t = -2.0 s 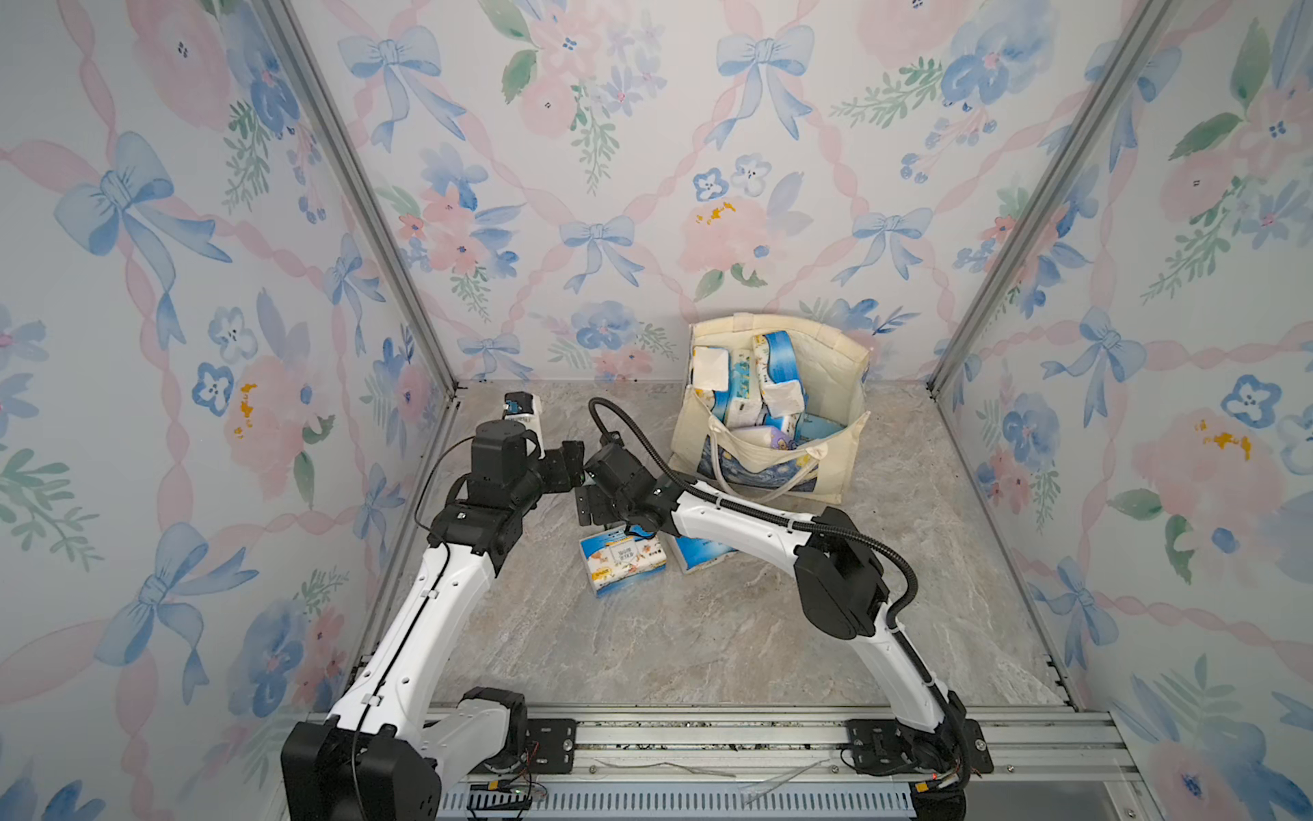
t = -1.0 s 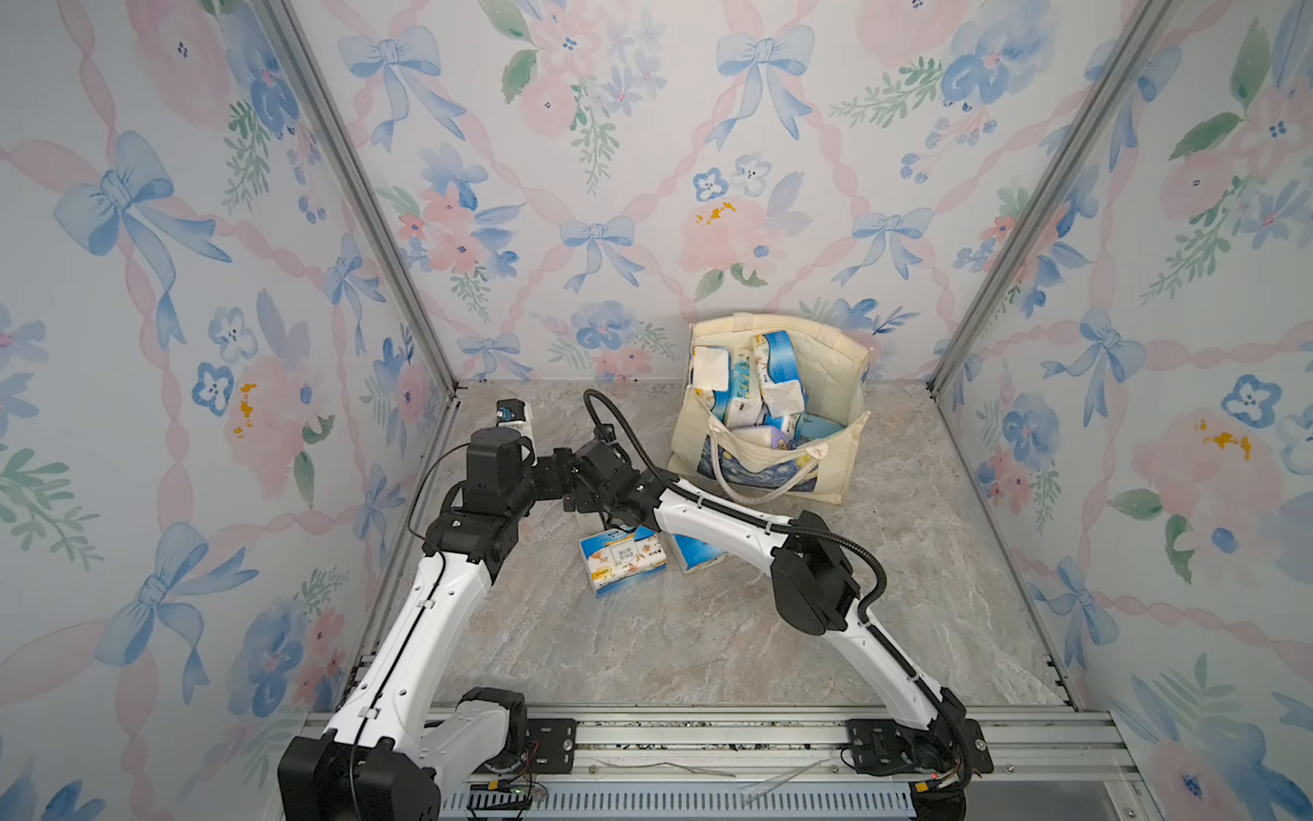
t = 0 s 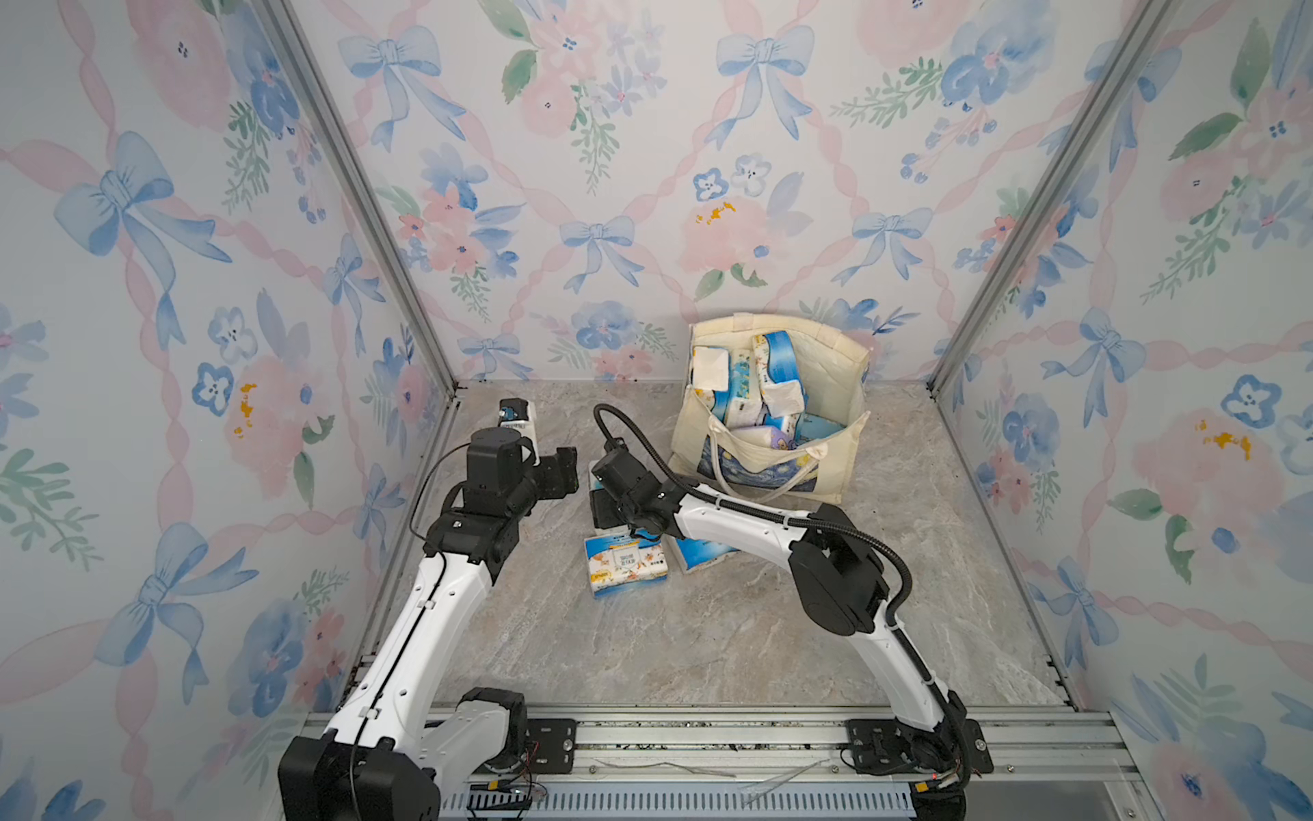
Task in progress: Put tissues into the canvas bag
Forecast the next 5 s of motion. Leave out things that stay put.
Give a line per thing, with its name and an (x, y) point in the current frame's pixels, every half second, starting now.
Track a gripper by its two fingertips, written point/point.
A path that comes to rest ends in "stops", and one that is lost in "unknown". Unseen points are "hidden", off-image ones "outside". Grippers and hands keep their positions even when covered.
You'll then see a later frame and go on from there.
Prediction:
white and green tissue pack: (601, 497) (601, 497) (601, 497) (607, 470) (614, 436) (672, 360) (769, 361) (784, 372) (832, 345) (836, 347) (827, 358)
robot's left gripper: (532, 455)/(575, 452) (542, 456)/(584, 454) (514, 450)/(559, 443) (495, 450)/(541, 441) (495, 451)/(541, 442) (510, 457)/(555, 449) (546, 460)/(590, 458) (565, 477)/(608, 479) (574, 479)/(617, 482) (579, 486)/(623, 491) (582, 503)/(628, 510)
robot's right gripper: (593, 500)/(621, 494) (615, 396)/(646, 389) (579, 505)/(613, 485) (582, 510)/(620, 488) (592, 508)/(605, 500) (666, 366)/(682, 358) (785, 349)/(803, 344) (808, 354)/(826, 351) (836, 346)/(855, 343) (817, 360)/(835, 356) (812, 368)/(830, 365)

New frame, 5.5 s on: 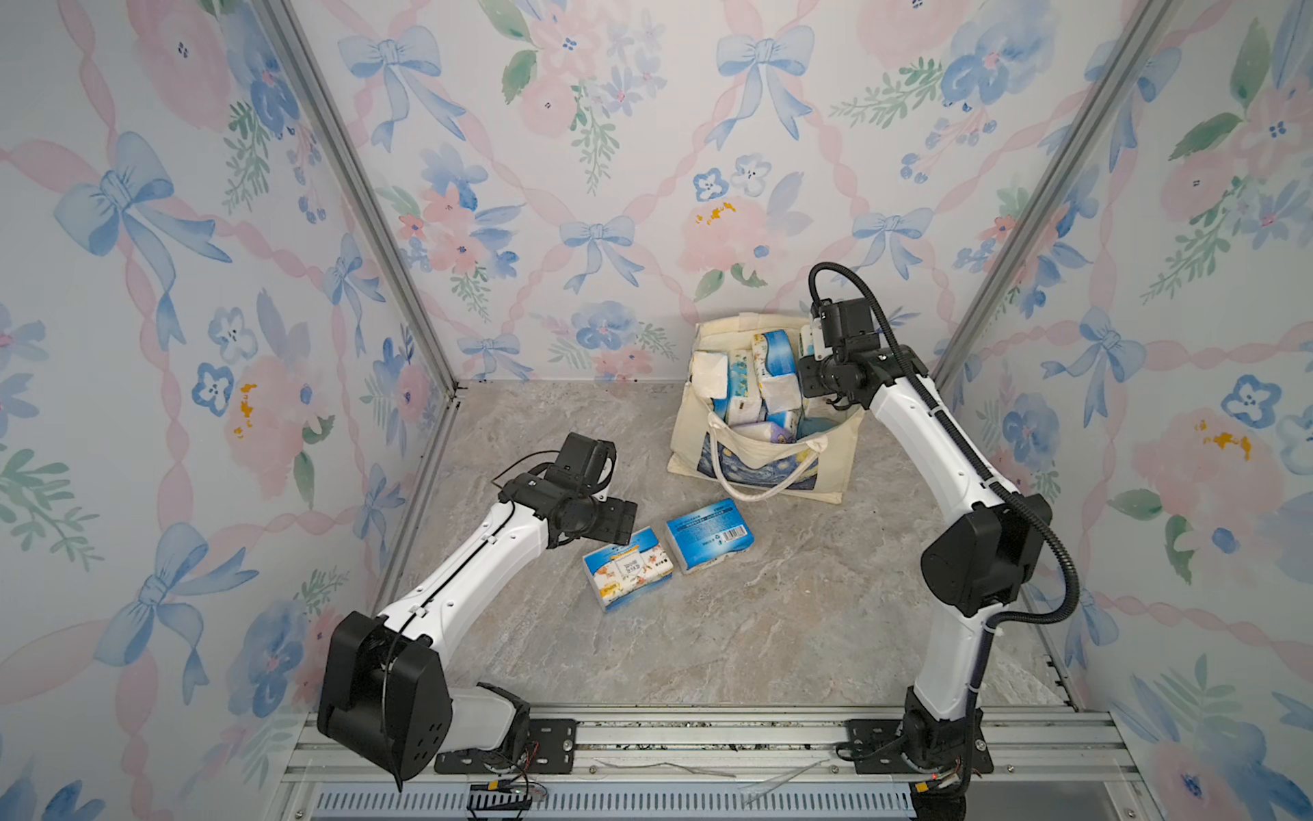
white and green tissue pack: (819, 369) (831, 402) stops
blue, white and orange tissue pack: (628, 566) (628, 566) (628, 566) (628, 566) (646, 583) (664, 596) stops
robot's left gripper: (586, 516)/(632, 526) (598, 531)/(640, 544) (576, 520)/(611, 524) (565, 547)/(599, 550) (587, 571)/(621, 575) (603, 583)/(638, 588) (612, 576)/(647, 580) (623, 586)/(657, 590) (613, 587)/(647, 589) (613, 587)/(647, 589) (601, 566)/(637, 568)
robot's right gripper: (811, 369)/(831, 365) (805, 377)/(851, 368) (783, 432)/(823, 421) (700, 583)/(731, 573) (655, 611)/(687, 607) (660, 621)/(693, 621) (663, 624)/(695, 626) (661, 623)/(693, 627) (655, 616)/(683, 623) (649, 607)/(674, 616) (663, 607)/(677, 610)

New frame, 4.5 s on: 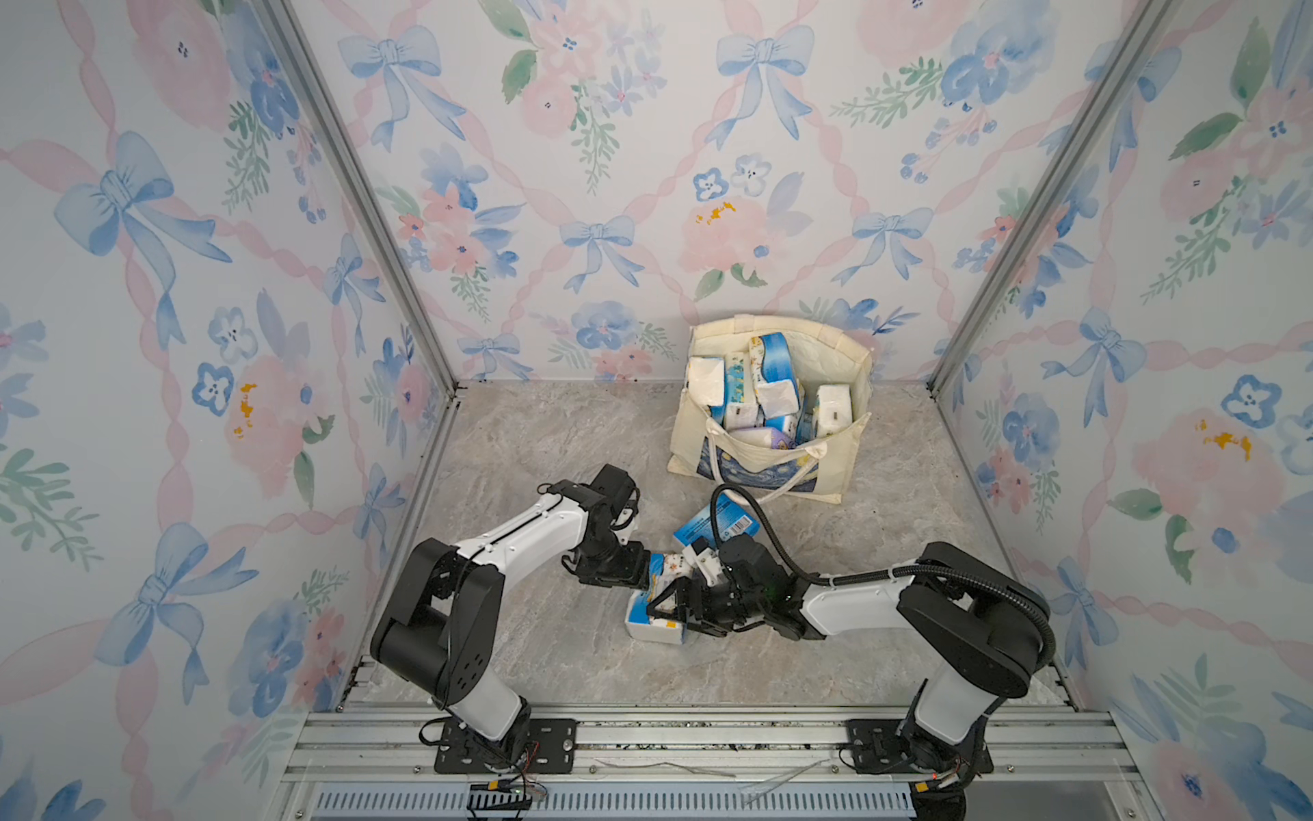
blue, white and orange tissue pack: (661, 597) (665, 593) (699, 518) (783, 396) (773, 428) (771, 435) (771, 433) (769, 433) (784, 406) stops
robot's left gripper: (613, 587)/(647, 589) (601, 566)/(637, 568) (585, 487)/(627, 488) (589, 465)/(632, 466) (594, 466)/(637, 467) (661, 454)/(699, 460) (671, 454)/(707, 459) (675, 445)/(711, 450) (675, 443)/(711, 448) (675, 440)/(711, 444) (670, 415)/(700, 418)
robot's right gripper: (649, 607)/(674, 616) (663, 607)/(677, 610) (686, 575)/(699, 565) (796, 401)/(829, 381) (789, 389)/(821, 362) (792, 368)/(824, 348) (800, 403)/(837, 388) (777, 430)/(821, 416) (801, 401)/(829, 394) (794, 407)/(810, 402) (791, 400)/(807, 397)

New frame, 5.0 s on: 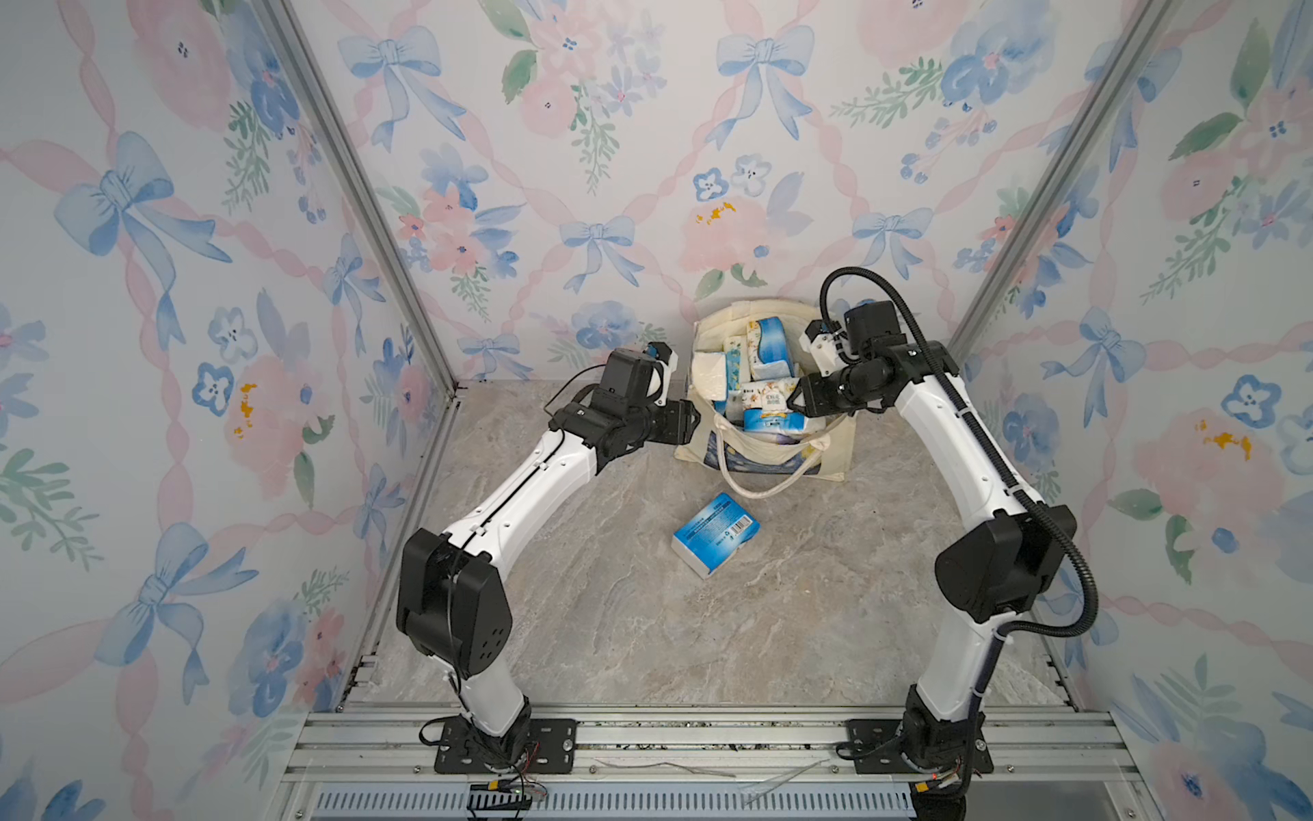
blue, white and orange tissue pack: (775, 406) (775, 406) (775, 406) (789, 398) (813, 381) (825, 355) (814, 326) (821, 351) stops
robot's left gripper: (670, 415)/(700, 418) (686, 356)/(699, 357) (693, 362)/(702, 363) stops
robot's right gripper: (791, 400)/(807, 397) (790, 401)/(807, 397) (790, 401)/(808, 397) (793, 398)/(822, 394) (838, 369)/(867, 368) (840, 347)/(863, 347) (823, 317)/(848, 312) (812, 336)/(836, 331) (814, 357)/(853, 352) (861, 324)/(903, 323) (864, 365)/(883, 366)

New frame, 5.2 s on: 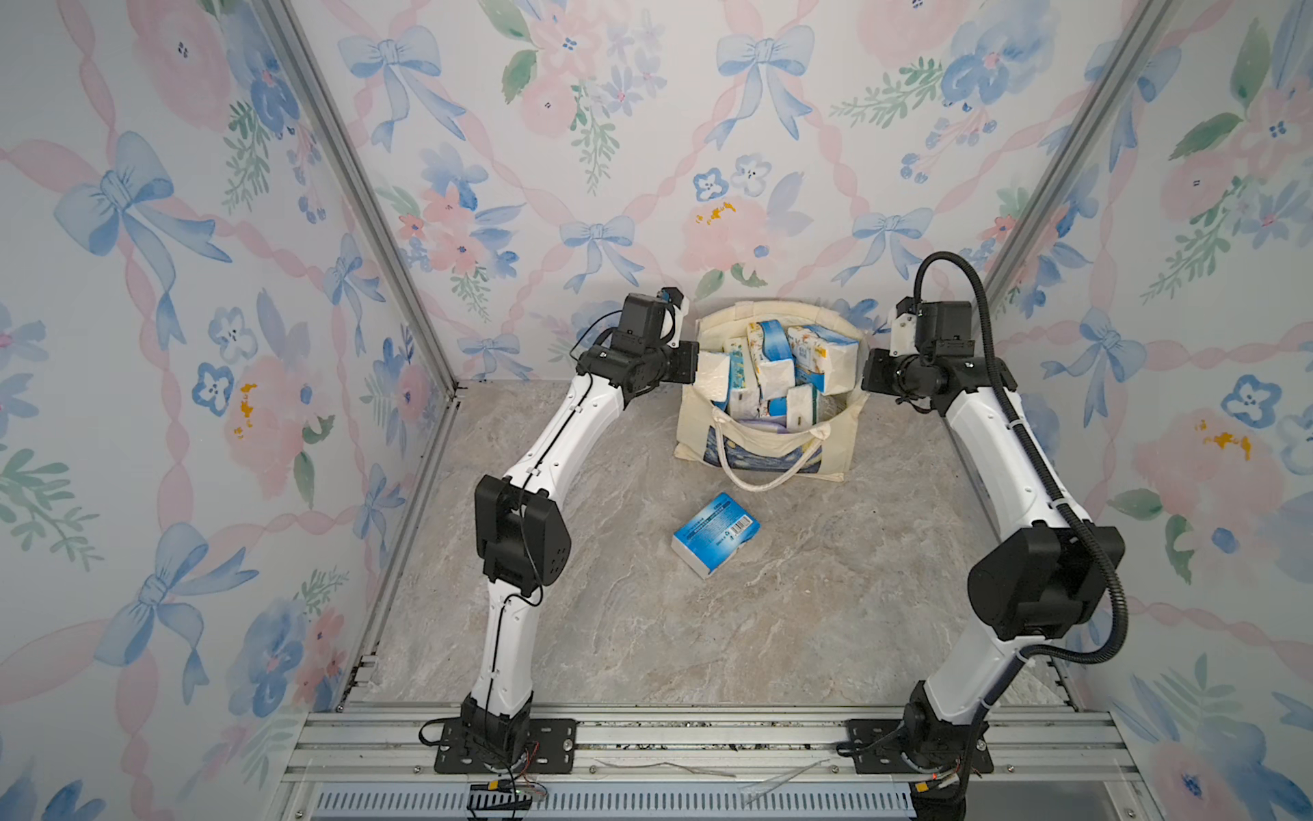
cream canvas bag: (771, 394) (758, 399) (734, 408) stops
white and green tissue pack: (800, 408) (785, 414) (763, 421) stops
blue, white and orange tissue pack: (827, 359) (810, 364) (786, 369) stops
robot's left gripper: (697, 359)/(697, 359) (682, 373)/(682, 373) (650, 386)/(650, 386) (652, 387)/(669, 388) (635, 388)/(640, 388) (599, 522)/(619, 520) (633, 535)/(648, 532) (650, 529)/(665, 526) (659, 531)/(674, 528) (668, 547)/(683, 546) (668, 570)/(683, 568)
robot's right gripper: (869, 365)/(871, 365) (827, 372)/(828, 372) (816, 367)/(816, 367) (811, 375)/(836, 377) (841, 402)/(871, 402) (837, 504)/(861, 510) (785, 524)/(805, 535) (771, 518)/(789, 529) (761, 509)/(778, 520) (748, 518)/(766, 526) (735, 540)/(755, 547)

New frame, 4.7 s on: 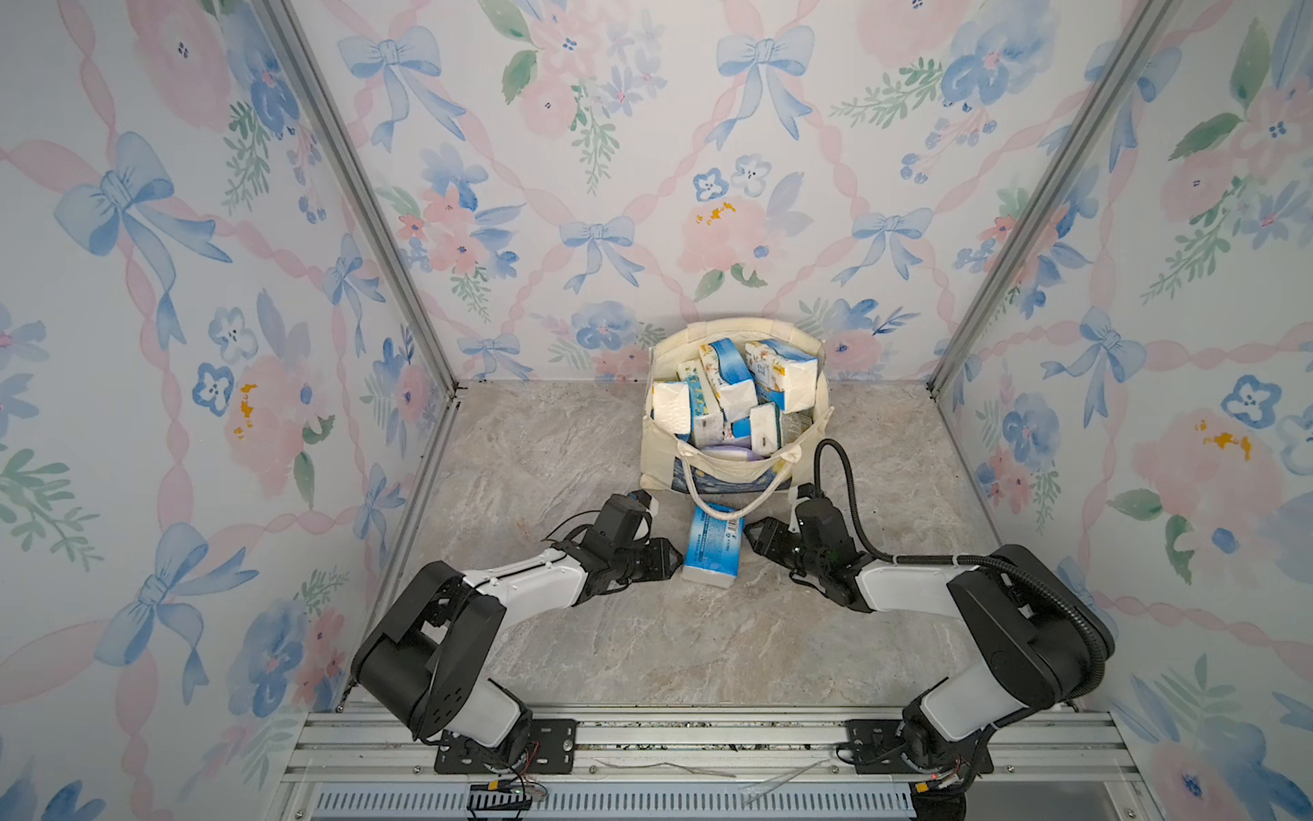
blue tissue pack: (714, 544) (709, 547) (707, 564) (712, 581) (712, 581) (710, 581) (708, 581) (711, 579) (714, 577) (718, 575) (752, 481)
robot's left gripper: (667, 563)/(682, 561) (673, 573)/(687, 572) (674, 595)/(689, 595) (655, 606)/(670, 605) (679, 552)/(694, 554) (686, 565)/(697, 567) (680, 563)/(689, 564) (681, 564)/(689, 566) (677, 563)/(685, 564) (654, 542)/(666, 542) (599, 494)/(618, 492)
robot's right gripper: (745, 525)/(764, 534) (733, 546)/(753, 553) (731, 563)/(754, 566) (756, 589)/(784, 593) (746, 593)/(772, 599) (734, 600)/(763, 608) (721, 600)/(749, 609) (700, 594)/(723, 607) (699, 592)/(714, 604) (714, 593)/(728, 596) (743, 561)/(755, 545)

